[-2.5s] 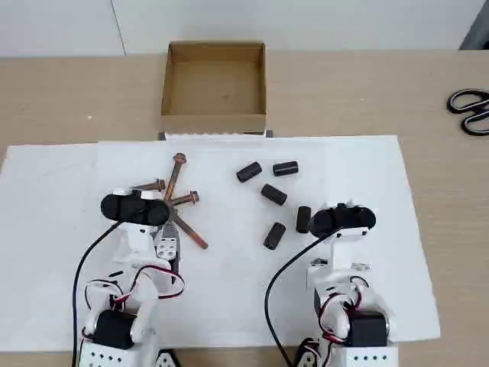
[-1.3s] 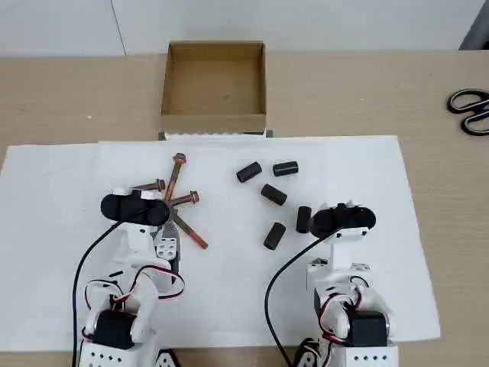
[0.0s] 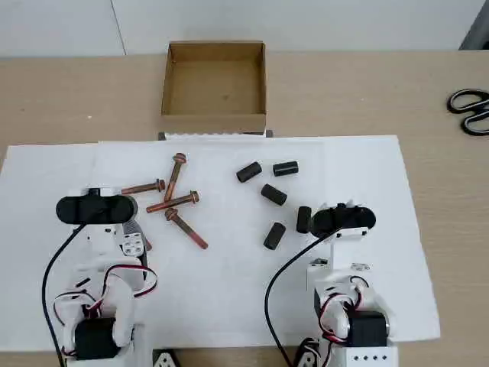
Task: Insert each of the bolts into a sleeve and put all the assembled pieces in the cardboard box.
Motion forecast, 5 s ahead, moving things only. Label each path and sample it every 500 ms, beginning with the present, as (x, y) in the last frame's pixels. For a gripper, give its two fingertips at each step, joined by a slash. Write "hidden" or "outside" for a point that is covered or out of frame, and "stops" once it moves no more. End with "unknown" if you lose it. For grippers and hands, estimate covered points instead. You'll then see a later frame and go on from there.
left gripper: (122, 202)/(128, 202) (125, 177)/(136, 178) (132, 175)/(148, 174) (142, 197)/(164, 193) (139, 199)/(163, 197) stops
right gripper: (321, 214)/(327, 213) (336, 208)/(343, 207) (341, 201)/(352, 200) (336, 193)/(355, 193) (301, 188)/(325, 187) (291, 193)/(318, 190) (291, 200)/(318, 197) (290, 207)/(317, 204) (291, 213)/(317, 210) (295, 222)/(317, 219) (297, 222)/(315, 219)

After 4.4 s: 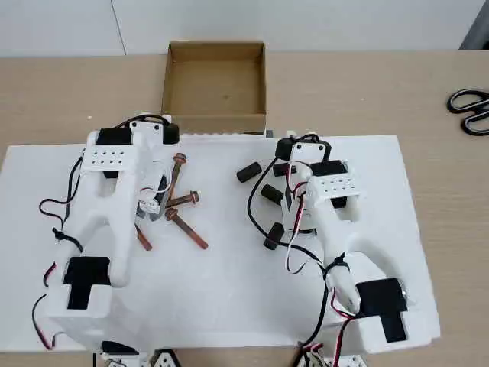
rusty flange bolt: (175, 177) (175, 177) (175, 177) (175, 177) (175, 177) (175, 177) (175, 177) (175, 177) (175, 177) (174, 175) (170, 157)
black sleeve: (305, 219) (306, 219) (307, 218) (307, 218) hidden (359, 227) (359, 235) (358, 239) (358, 239) (357, 238) (353, 238)
black sleeve: (274, 236) (274, 236) (275, 235) (272, 233) (267, 230) (264, 229) stops
left gripper: (140, 200)/(163, 200) (140, 200)/(163, 200) (140, 201)/(163, 200) (140, 198)/(163, 197) (141, 189)/(163, 189) (145, 181)/(167, 181) (158, 162)/(181, 163) (168, 160)/(189, 162) (169, 166)/(189, 169) (171, 164)/(184, 166) (167, 146)/(178, 147)
right gripper: (294, 222)/(317, 219) (296, 222)/(315, 219) (298, 221)/(315, 218) (299, 214)/(316, 211) (312, 210)/(329, 209) (344, 222)/(361, 225) (350, 233)/(367, 236) (350, 236)/(367, 239) (350, 236)/(367, 239) (349, 236)/(366, 239) (345, 236)/(362, 239)

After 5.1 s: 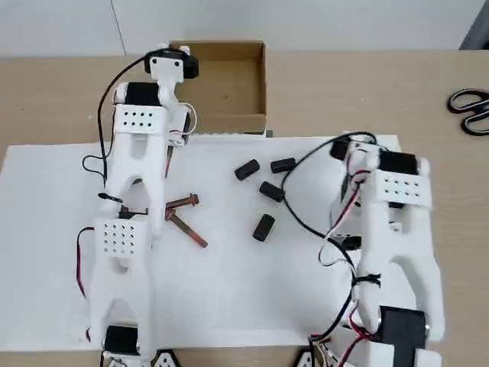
rusty flange bolt: (170, 154) (183, 149) (181, 187) (189, 164) (184, 170) (193, 179) (197, 182) (198, 183) (199, 183) (199, 191) (209, 200)
black sleeve: (352, 238) hidden (338, 204) (280, 208) (241, 222) hidden (228, 218) (225, 228) stops
left gripper: (166, 142)/(177, 144) (180, 136)/(191, 139) (176, 168)/(187, 169) (181, 148)/(195, 146) (169, 158)/(182, 151) (178, 170)/(193, 162) (180, 171)/(195, 164) (182, 172)/(196, 165) (182, 172)/(196, 165) (182, 180)/(197, 172) (194, 188)/(208, 180)
right gripper: (344, 236)/(361, 239) (340, 205)/(358, 206) (331, 207)/(348, 206) (273, 213)/(290, 206) (233, 226)/(249, 216) (216, 224)/(231, 214) (220, 225)/(234, 214) (219, 234)/(233, 223) stops

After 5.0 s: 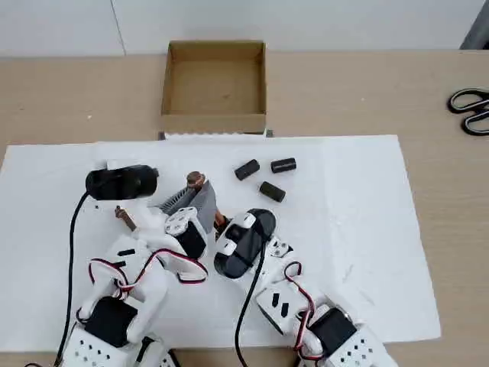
rusty flange bolt: (209, 200) (217, 226) (226, 229) (229, 233) (231, 235) hidden hidden hidden hidden hidden hidden
black sleeve: (225, 230) hidden (226, 229) (227, 229) (230, 210) (234, 161) (239, 113) hidden hidden hidden hidden
left gripper: (194, 188)/(208, 180) (203, 216)/(218, 209) (201, 219)/(224, 217) (179, 197)/(194, 198) (166, 185)/(175, 187) (163, 188)/(171, 189) (161, 190)/(167, 191) (160, 192)/(166, 192) (156, 195)/(163, 196) stops
right gripper: (219, 236)/(234, 226) (219, 238)/(233, 227) (220, 236)/(235, 226) (221, 236)/(235, 225) (223, 216)/(237, 206) (227, 166)/(242, 157) (232, 117)/(247, 109) (232, 88)/(247, 82) (230, 90)/(250, 79) (237, 103)/(258, 93) (244, 129)/(263, 117)

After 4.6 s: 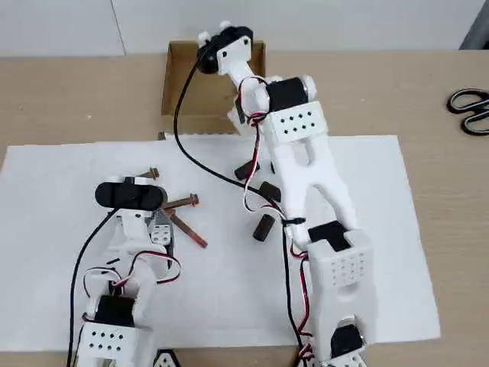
black sleeve: (272, 192) (272, 192) (272, 192) (272, 192) (272, 192) (272, 192) (274, 193) hidden hidden hidden (367, 261)
left gripper: (155, 196)/(162, 196) (155, 196)/(162, 196) (155, 196)/(162, 196) (155, 196)/(162, 196) (155, 196)/(162, 196) (155, 196)/(162, 196) (155, 196)/(162, 196) (154, 194)/(161, 195) (140, 189)/(150, 192) (132, 177)/(143, 185) (124, 165)/(137, 179)
right gripper: (238, 106)/(260, 96) (245, 135)/(264, 122) (252, 165)/(269, 147) (258, 194)/(274, 173) (262, 198)/(276, 178) (266, 201)/(278, 183) (269, 195)/(279, 181) (283, 178)/(294, 165) (334, 194)/(349, 187) (345, 223)/(361, 221) (356, 252)/(373, 254)

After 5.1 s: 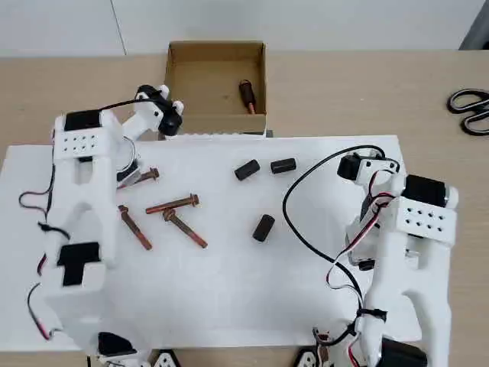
rusty flange bolt: (138, 178) (137, 179) (136, 180) hidden hidden hidden hidden (156, 164) (164, 180) (170, 183) (179, 184)
black sleeve: (367, 261) (367, 261) (367, 261) (367, 261) (367, 261) (365, 256) (359, 230) (351, 227) (316, 218) (267, 215) hidden
left gripper: (122, 163)/(135, 177) (130, 165)/(141, 180) (138, 168)/(147, 182) (140, 163)/(149, 177) (140, 154)/(147, 166) (141, 146)/(148, 157) (148, 143)/(157, 152) (154, 149)/(167, 153) (155, 168)/(169, 165) (155, 174)/(169, 166) (162, 175)/(176, 165)
right gripper: (358, 258)/(375, 261) (358, 258)/(375, 261) (358, 258)/(375, 261) (358, 258)/(375, 261) (358, 258)/(375, 261) (357, 253)/(374, 256) (350, 231)/(368, 233) (343, 230)/(360, 230) (307, 222)/(325, 218) (259, 220)/(276, 212) (232, 224)/(247, 213)

